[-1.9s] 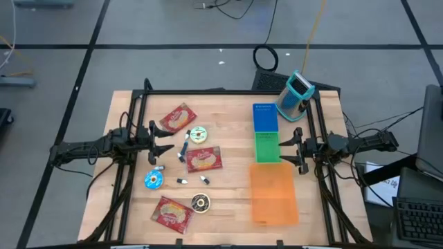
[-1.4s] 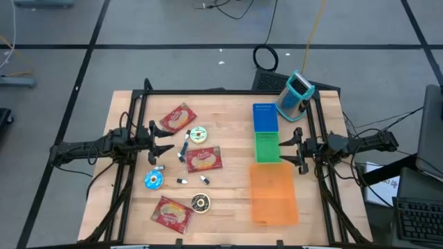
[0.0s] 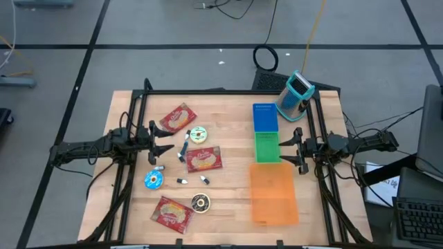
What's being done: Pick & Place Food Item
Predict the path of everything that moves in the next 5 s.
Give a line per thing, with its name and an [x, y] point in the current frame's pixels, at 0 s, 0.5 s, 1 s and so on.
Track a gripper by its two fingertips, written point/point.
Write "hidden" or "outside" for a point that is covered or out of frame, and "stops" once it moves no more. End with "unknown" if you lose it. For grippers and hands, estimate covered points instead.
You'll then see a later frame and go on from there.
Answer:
robot's left gripper: [174, 135]/[175, 146] [174, 135]/[175, 146] [174, 135]/[175, 146] [174, 135]/[175, 146] [169, 126]/[169, 137] [167, 118]/[168, 124] [166, 120]/[173, 124] [161, 123]/[170, 126] [163, 123]/[172, 126] [169, 125]/[169, 125] [170, 116]/[170, 116]

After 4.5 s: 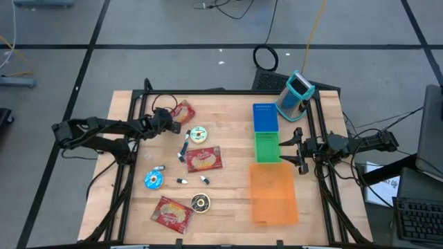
red food packet: [179, 115] [177, 114] [178, 116] [180, 118] [180, 118] [179, 119] [179, 117] [180, 116] [179, 117] [189, 111] [198, 137]
robot's left gripper: [169, 125]/[169, 125] [170, 116]/[170, 116] [171, 109]/[171, 109] [169, 120]/[173, 120] [162, 116]/[173, 119] [179, 103]/[189, 106] [183, 106]/[194, 111] [184, 109]/[190, 111] [188, 108]/[188, 108] [197, 99]/[197, 99] [208, 134]/[208, 134]
robot's right gripper: [279, 157]/[278, 147] [279, 157]/[278, 147] [279, 157]/[278, 147] [279, 157]/[278, 147] [279, 157]/[278, 147] [279, 157]/[278, 147] [279, 157]/[278, 146] [279, 157]/[278, 147] [279, 157]/[278, 146] [281, 155]/[279, 145] [284, 147]/[282, 138]

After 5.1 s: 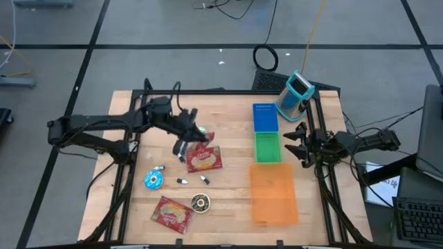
red food packet: [199, 143] [210, 158] [212, 165] [213, 165] [215, 171] [232, 182] [257, 187] [267, 178] [268, 184] [268, 192] [268, 193]
robot's left gripper: [209, 141]/[209, 141] [221, 161]/[221, 161] [223, 167]/[223, 167] [223, 167]/[223, 167] [225, 164]/[224, 165] [221, 128]/[218, 139] [195, 113]/[197, 123] [197, 115]/[199, 123] [198, 116]/[200, 124] [198, 116]/[200, 124] [197, 119]/[200, 128]
robot's right gripper: [284, 146]/[282, 137] [263, 152]/[263, 141] [231, 170]/[229, 158] [225, 171]/[223, 162] [225, 170]/[225, 170] [238, 179]/[238, 179] [273, 186]/[273, 186] [274, 180]/[274, 180] [277, 194]/[276, 192] [281, 197]/[279, 190] [278, 183]/[276, 173]

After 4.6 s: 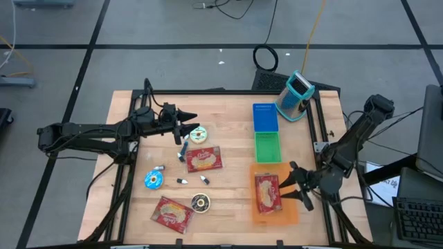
red food packet: [204, 159] [204, 159] [204, 159] [204, 159] [205, 159] [207, 159] [212, 157] [207, 147] [199, 135] [194, 131] [192, 145]
robot's left gripper: [198, 116]/[200, 124] [198, 123]/[200, 132] [194, 152]/[195, 163] [189, 160]/[191, 171] [192, 164]/[194, 175] [192, 169]/[193, 171] [200, 167]/[200, 167] [198, 167]/[198, 167] [183, 150]/[183, 150] [181, 146]/[181, 146] [177, 158]/[177, 158]
robot's right gripper: [281, 196]/[278, 188] [276, 175]/[274, 165] [273, 158]/[273, 148] [273, 159]/[274, 147] [273, 159]/[273, 148] [272, 160]/[273, 149] [272, 160]/[273, 149] [268, 155]/[270, 145] [263, 149]/[266, 139] [261, 143]/[264, 134] [244, 140]/[247, 131]

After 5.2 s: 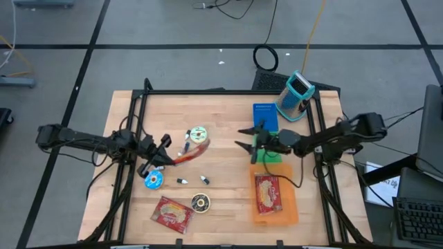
red food packet: [192, 153] [192, 157] [192, 157] [193, 160] [194, 162] [195, 162] [195, 162] [207, 169] [241, 181] [267, 192] [272, 181]
robot's left gripper: [175, 164]/[175, 164] [173, 170]/[173, 170] [174, 169]/[174, 169] [174, 168]/[174, 168] [175, 167]/[175, 167] [176, 166]/[176, 166] [179, 161]/[178, 162] [177, 146]/[173, 155] [174, 124]/[174, 131] [174, 121]/[175, 127] [174, 121]/[175, 128]
robot's right gripper: [234, 141]/[236, 132] [214, 152]/[215, 140] [209, 152]/[208, 139] [210, 159]/[208, 148] [211, 164]/[209, 155] [211, 163]/[210, 158] [211, 161]/[210, 161] [218, 160]/[218, 160] [258, 177]/[258, 177] [281, 188]/[281, 188] [288, 175]/[288, 174]

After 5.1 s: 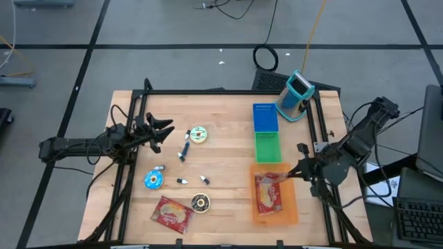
red food packet: [273, 178] [269, 173] [267, 173] [268, 173] [269, 175] [269, 177] [269, 182] [269, 186] stops
robot's left gripper: [174, 121]/[175, 128] [174, 121]/[175, 128] [174, 121]/[175, 128] [174, 121]/[175, 128] [174, 121]/[175, 128] [174, 121]/[175, 128] [174, 121]/[175, 128] [174, 121]/[175, 128] [173, 121]/[173, 126] [178, 149]/[173, 155] [183, 185]/[182, 193]
robot's right gripper: [287, 175]/[287, 175] [279, 173]/[279, 173] [278, 174]/[278, 174] [280, 177]/[280, 177] [280, 178]/[280, 177] [278, 182]/[278, 178] [282, 199]/[280, 195] [283, 203]/[281, 199] [282, 194]/[279, 190] [276, 179]/[274, 175] [272, 172]/[271, 167]

